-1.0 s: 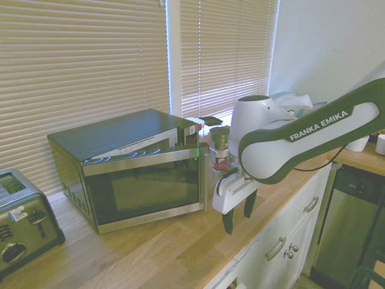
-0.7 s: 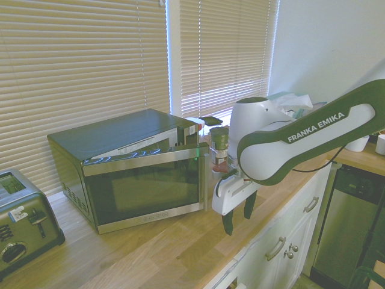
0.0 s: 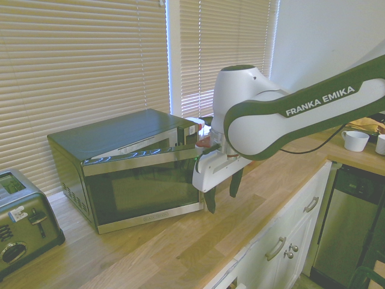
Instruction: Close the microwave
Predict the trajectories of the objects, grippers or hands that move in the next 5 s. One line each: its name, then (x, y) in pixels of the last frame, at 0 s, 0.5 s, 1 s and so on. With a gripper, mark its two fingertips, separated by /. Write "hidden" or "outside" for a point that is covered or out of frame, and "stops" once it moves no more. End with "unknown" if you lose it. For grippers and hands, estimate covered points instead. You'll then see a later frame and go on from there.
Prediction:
microwave door: (150, 187) (150, 187) (150, 187) (149, 186) (147, 182) (143, 178) (138, 175) stops
robot gripper: (212, 213)/(233, 197) (191, 210)/(214, 193) (170, 194)/(196, 183) (163, 186)/(188, 179) (158, 176)/(183, 168) (151, 167)/(176, 159) (149, 159)/(173, 151) (164, 170)/(186, 161) (178, 180)/(200, 170) (202, 196)/(222, 185) (227, 213)/(244, 200)

